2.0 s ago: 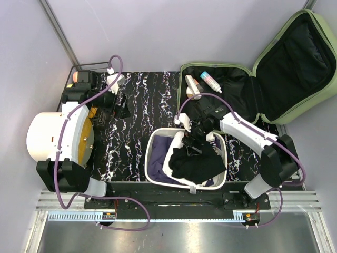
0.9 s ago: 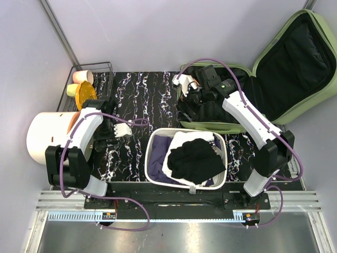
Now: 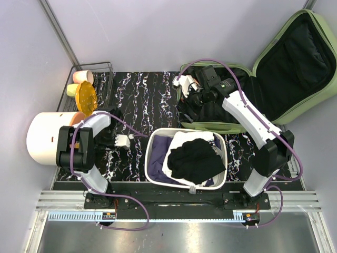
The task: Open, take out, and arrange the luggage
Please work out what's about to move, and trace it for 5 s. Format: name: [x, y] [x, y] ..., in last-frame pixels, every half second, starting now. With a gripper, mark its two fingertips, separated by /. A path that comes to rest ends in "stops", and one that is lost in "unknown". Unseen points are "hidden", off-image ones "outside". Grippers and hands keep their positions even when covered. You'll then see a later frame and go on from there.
white round drawer cabinet: [59, 138] [59, 138] [59, 138] [63, 138] [77, 139] [82, 141] stops
robot's left gripper: [97, 144]/[95, 152] [94, 143]/[92, 150] [93, 145]/[91, 150] [97, 145]/[96, 148] [111, 145]/[110, 148] [121, 140]/[121, 140] [126, 139]/[126, 139] [129, 108]/[131, 121] [83, 86]/[97, 92] [79, 109]/[91, 109] [73, 111]/[85, 109]
robot's right gripper: [179, 121]/[186, 107] [180, 123]/[187, 109] [180, 124]/[187, 110] [180, 125]/[187, 111] [182, 125]/[189, 111] [181, 124]/[188, 111] [172, 123]/[177, 109] [174, 121]/[182, 106] [151, 120]/[155, 109] [121, 141]/[118, 127] [115, 149]/[112, 138]

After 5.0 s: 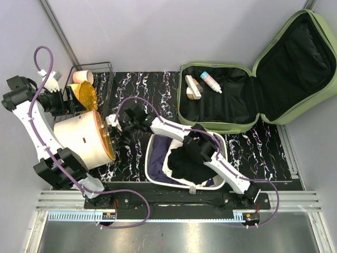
grey-green drawer: hidden [110, 140] [112, 141] [117, 140] [120, 139] stops
pink and blue bottle: [211, 82] [211, 82] [211, 82] [211, 82] [211, 82] [211, 82] [211, 82] [211, 82] [211, 82] [209, 83] [189, 79]
robot's left gripper: [72, 111]/[85, 109] [73, 111]/[85, 109] [72, 115]/[83, 114] [72, 116]/[82, 115] [71, 116]/[83, 115] [67, 109]/[82, 110] [73, 99]/[89, 102] [75, 99]/[91, 102] [75, 99]/[91, 102] [76, 99]/[91, 102] [79, 103]/[94, 105]
robot's right gripper: [115, 148]/[112, 138] [114, 147]/[113, 143] [118, 146]/[117, 142] [128, 143]/[127, 139] [136, 143]/[134, 132] [141, 115]/[143, 103] [193, 76]/[205, 71] [203, 80]/[215, 76] [207, 83]/[219, 78] [209, 89]/[216, 86] [199, 76]/[205, 74]

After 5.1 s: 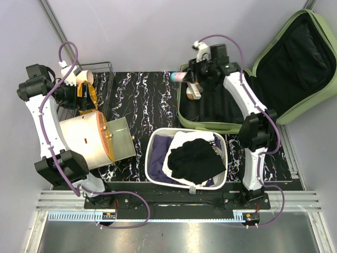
grey-green drawer: [121, 139] [121, 139] [121, 139] [121, 139] [120, 139] [120, 139] [120, 139] [118, 139] [114, 140] hidden hidden
pink and blue bottle: [183, 77] [145, 109] [123, 121] [121, 132] [120, 141] [117, 142] [117, 144] [115, 144] [112, 145] hidden hidden
robot's left gripper: [80, 104]/[94, 107] [80, 106]/[95, 109] [81, 107]/[96, 109] [82, 109]/[97, 111] [82, 109]/[97, 111] [82, 109]/[97, 111] [66, 106]/[81, 104] [48, 135]/[63, 127] [59, 134]/[69, 128] [59, 132]/[67, 127] [58, 127]/[66, 124]
robot's right gripper: [184, 80]/[190, 77] [148, 112]/[153, 110] [125, 126]/[130, 122] [121, 130]/[127, 126] [115, 139]/[122, 131] [132, 138]/[135, 130] [140, 134]/[143, 129] [136, 140]/[138, 137] [121, 148]/[123, 144] [112, 146]/[114, 142] [117, 148]/[118, 143]

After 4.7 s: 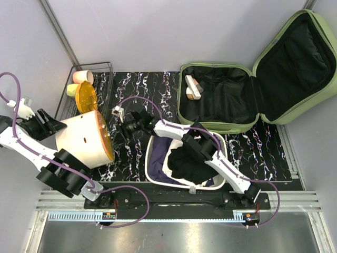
white round drawer cabinet: [84, 140] [84, 140] [84, 140] [84, 140] [85, 141] [95, 144] [98, 145] [98, 145] [97, 146] [93, 147] [92, 148]
yellow drawer: [107, 137] [107, 137] [107, 137] [107, 137] [108, 137] [116, 134] [118, 133] [118, 133] hidden hidden hidden
robot's left gripper: [58, 130]/[66, 126] [58, 126]/[65, 123] [57, 124]/[64, 122] [57, 123]/[64, 121] [58, 123]/[64, 121] [60, 132]/[66, 129] [65, 121]/[80, 120] [61, 134]/[75, 127] [73, 128]/[84, 122] [70, 127]/[82, 117] [50, 145]/[65, 131]
robot's right gripper: [112, 146]/[114, 142] [112, 139]/[112, 134] [107, 136]/[109, 133] [108, 137]/[109, 136] [110, 137]/[110, 136] [121, 132]/[122, 132] [122, 131]/[123, 131] [123, 132]/[123, 131] [120, 134]/[120, 134] [114, 138]/[114, 137] [113, 138]/[114, 137]

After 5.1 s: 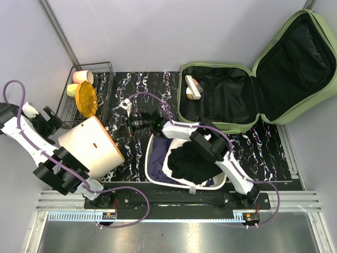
white round drawer cabinet: [92, 148] [89, 143] [88, 140] stops
yellow drawer: hidden [111, 136] [111, 135] [111, 134] [115, 133] [115, 133] [115, 132] [116, 132] stops
robot's left gripper: [55, 142]/[69, 128] [62, 122]/[74, 111] [69, 98]/[86, 110] [97, 117]/[106, 133] [98, 117]/[107, 133] [85, 102]/[96, 117] [102, 108]/[109, 120] [100, 109]/[106, 120] [99, 108]/[106, 120] [89, 93]/[100, 109] [88, 86]/[103, 101]
robot's right gripper: [113, 138]/[114, 137] [113, 135]/[114, 134] [113, 134]/[114, 133] [113, 133]/[114, 132] [123, 129]/[124, 128] [124, 129]/[125, 128] [125, 129]/[125, 128] [127, 128]/[128, 127] [131, 126]/[132, 125] [148, 106]/[155, 103] [184, 75]/[196, 73]

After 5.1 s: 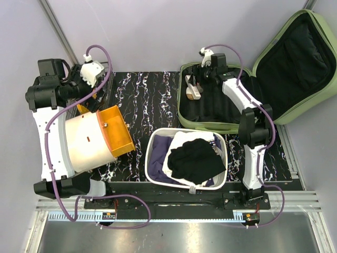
long white box: [193, 87] [193, 87] [192, 84] [192, 87] [192, 87] [192, 88] [170, 87] [133, 111] [123, 123] [119, 121] [115, 133]
robot's left gripper: [88, 87]/[104, 102] [90, 92]/[105, 106] [91, 92]/[106, 106] [92, 92]/[107, 107] [91, 92]/[107, 107] [92, 94]/[108, 108] [91, 92]/[109, 101] [79, 92]/[97, 91] [82, 93]/[99, 91] stops
robot's right gripper: [189, 82]/[199, 79] [189, 96]/[199, 95] [189, 99]/[200, 97] [191, 96]/[202, 94] [192, 96]/[199, 95] [194, 98]/[198, 97] [177, 100]/[180, 97] [144, 118]/[146, 114] [134, 130]/[137, 127] [129, 131]/[132, 128] [116, 131]/[128, 121]

